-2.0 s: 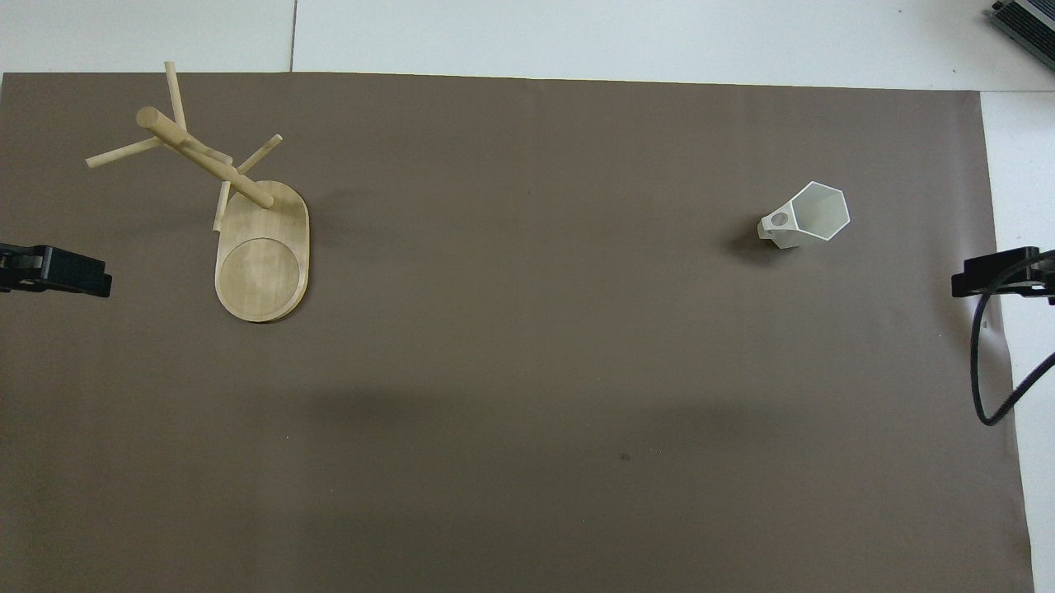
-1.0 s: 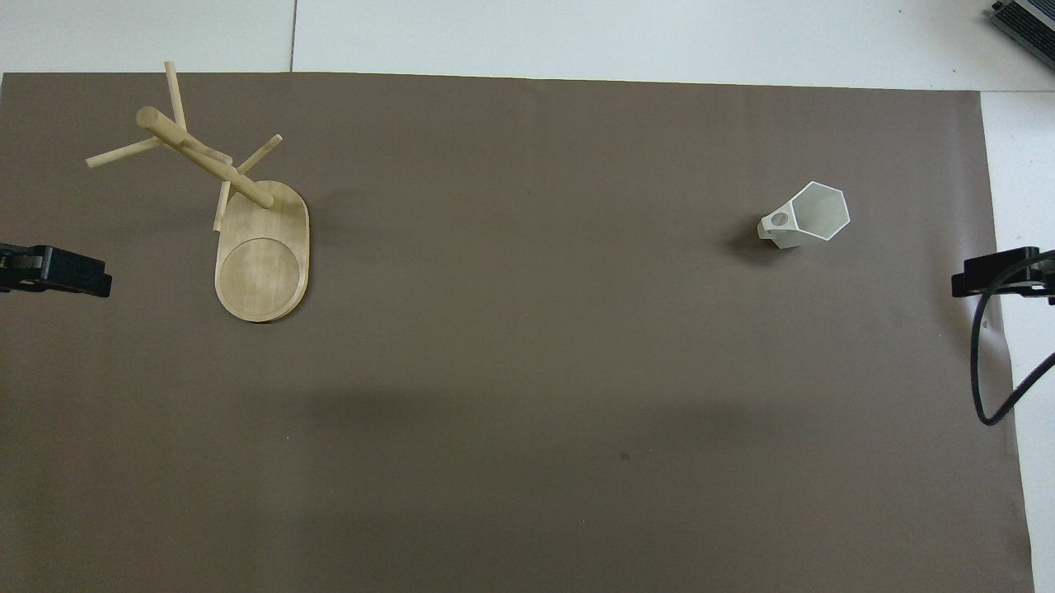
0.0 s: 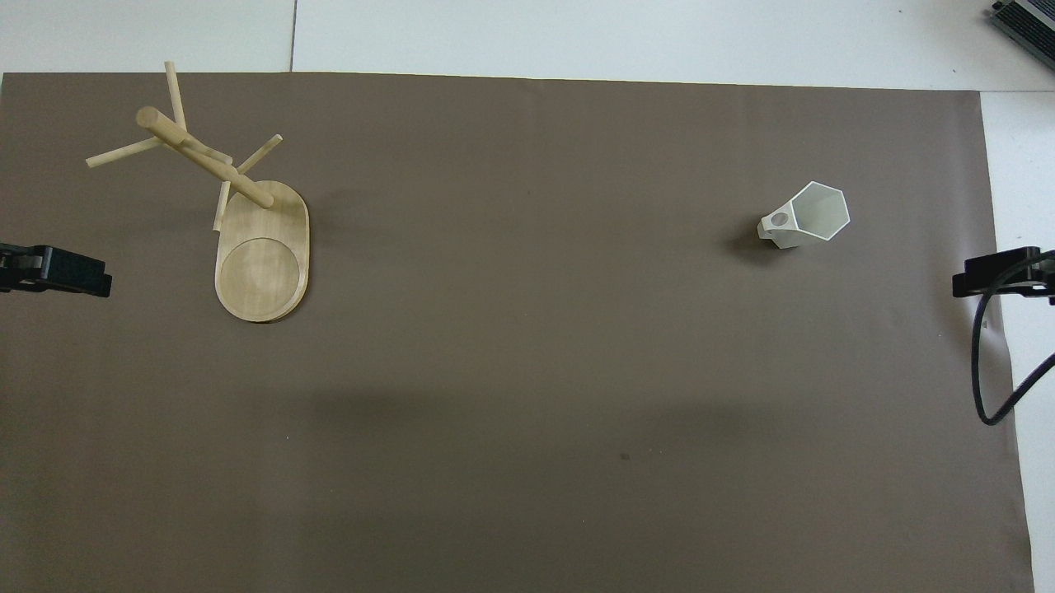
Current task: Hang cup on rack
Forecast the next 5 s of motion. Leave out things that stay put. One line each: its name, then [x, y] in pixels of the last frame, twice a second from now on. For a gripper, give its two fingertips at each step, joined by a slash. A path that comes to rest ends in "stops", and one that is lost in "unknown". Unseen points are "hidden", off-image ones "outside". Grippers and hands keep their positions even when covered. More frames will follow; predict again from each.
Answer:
robot's right gripper: [1050, 294]/[960, 286] [1050, 294]/[960, 286] [1052, 288]/[962, 280] [1053, 285]/[963, 279] [1044, 256]/[956, 256] [996, 236]/[918, 235] [926, 222]/[860, 220] [897, 220]/[836, 219] [882, 219]/[823, 221] [876, 220]/[820, 221] [855, 219]/[826, 220]

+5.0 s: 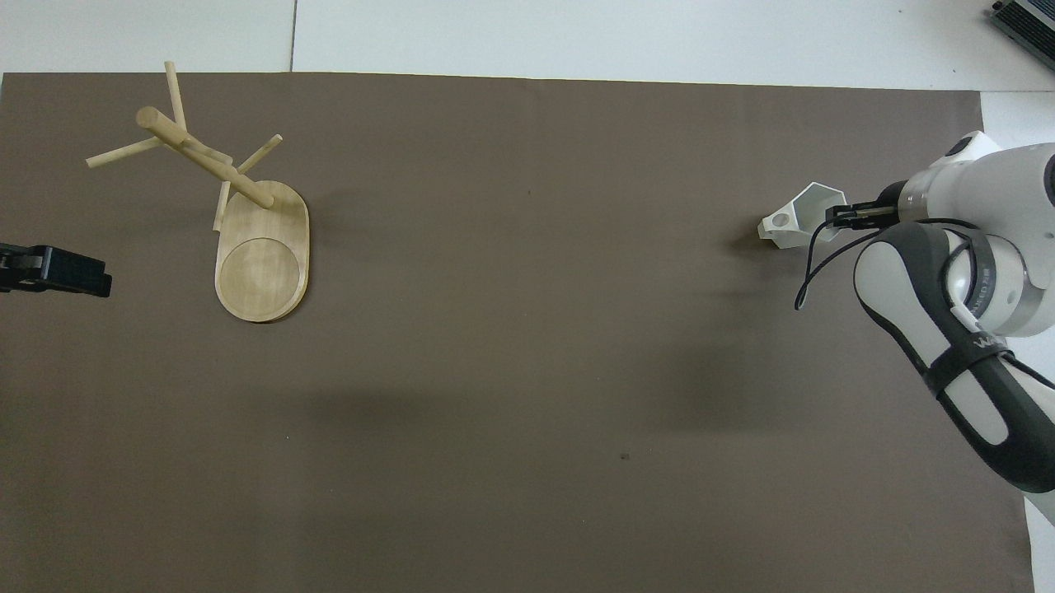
white faceted cup: [806, 216] [809, 216] [814, 214] [800, 211] [748, 201] [637, 199] [522, 202] [435, 203] [360, 207] [330, 212] [318, 219]
robot's left gripper: [99, 284]/[3, 281] [99, 284]/[3, 281] [99, 284]/[3, 281] [99, 284]/[3, 281] [99, 284]/[3, 281] [111, 304]/[17, 300] [134, 347]/[41, 363] [207, 370]/[132, 428] [217, 342]/[184, 428] [178, 266]/[189, 353] [179, 228]/[205, 314]
robot's right gripper: [855, 219]/[826, 220] [848, 219]/[832, 220] [843, 215]/[841, 215] [838, 214]/[836, 214] [773, 196]/[770, 196] [648, 201]/[646, 200] [548, 213]/[546, 212] [457, 222]/[454, 221] [410, 226]/[407, 225] [378, 232]/[375, 231] [370, 237]/[367, 236]

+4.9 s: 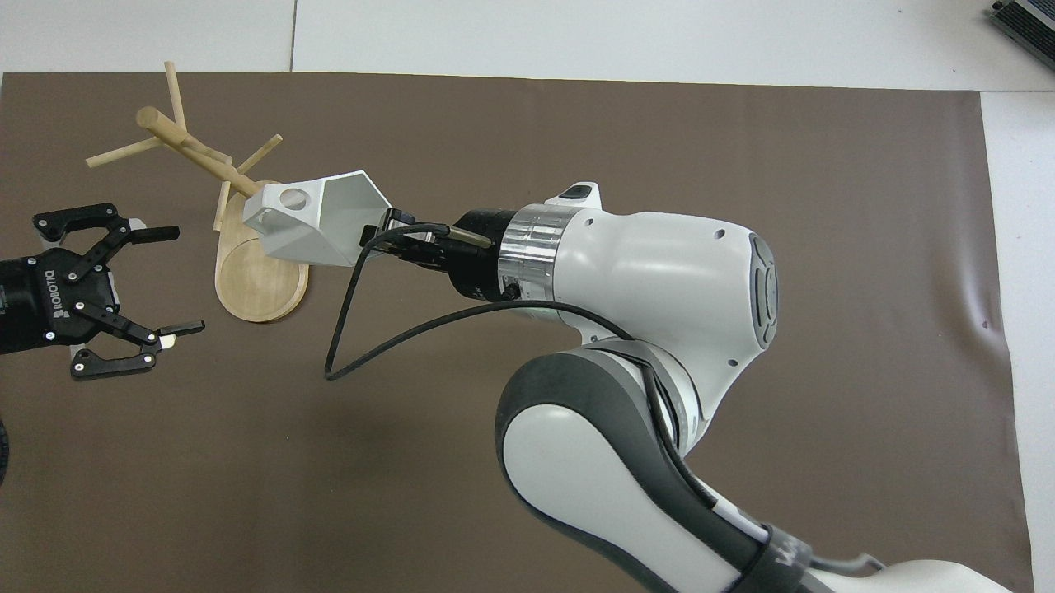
robot's left gripper: [174, 234]/[197, 321] [235, 222]/[258, 307] [264, 202]/[292, 288] [279, 193]/[308, 274] [291, 177]/[317, 261] [306, 192]/[324, 259] [311, 196]/[326, 263] [313, 198]/[327, 264] [306, 203]/[322, 267] [288, 218]/[308, 274] [278, 211]/[311, 253]
robot's right gripper: [370, 237]/[368, 236] [370, 238]/[367, 236] [370, 238]/[367, 237] [370, 238]/[367, 237] [370, 236]/[367, 235] [372, 234]/[369, 233] [382, 240]/[356, 228] [400, 244]/[350, 221] [433, 232]/[372, 199] [562, 190]/[507, 159] [713, 175]/[650, 160]

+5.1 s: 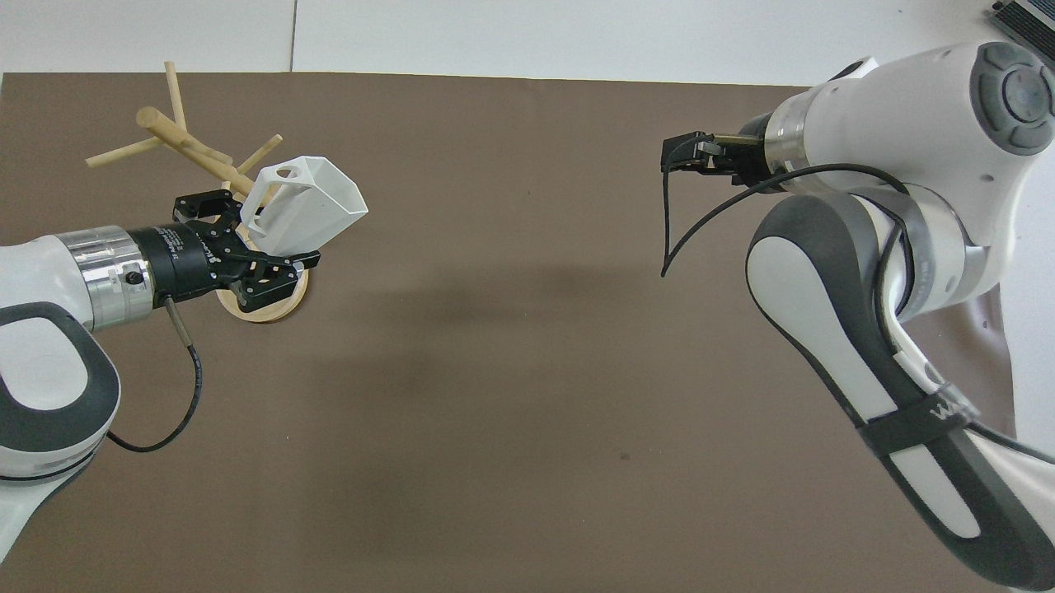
white faceted cup: [303, 206] [292, 201] [286, 192] [273, 183] [266, 178] [265, 177] [256, 170] [247, 166] [239, 164] stops
robot's left gripper: [279, 212]/[312, 253] [267, 213]/[305, 247] [262, 208]/[304, 237] [249, 200]/[293, 226] [242, 196]/[288, 219] [242, 194]/[288, 215] [235, 190]/[281, 210] [221, 188]/[267, 203] [217, 188]/[264, 201] [216, 187]/[262, 200] [202, 187]/[263, 203]
robot's right gripper: [728, 175]/[664, 162] [832, 171]/[765, 163] [884, 174]/[815, 164] [938, 218]/[863, 209] [984, 254]/[901, 245] [1016, 257]/[927, 247] [1029, 272]/[936, 262] outside/[969, 261] [1052, 264]/[960, 251] stops

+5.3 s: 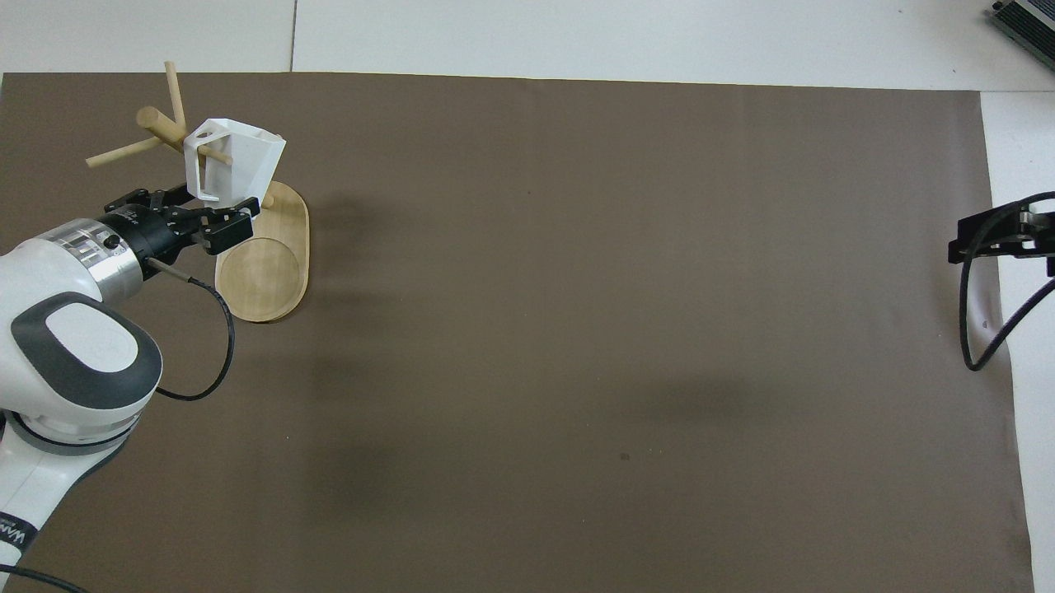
robot's left gripper: [189, 187]/[250, 201] [153, 188]/[215, 212] [113, 180]/[172, 229] [87, 172]/[121, 250] [88, 166]/[71, 251] [112, 184]/[48, 235] [114, 230]/[25, 251] [107, 280]/[11, 284] [109, 284]/[12, 286] [108, 278]/[10, 278] [114, 278]/[17, 278]

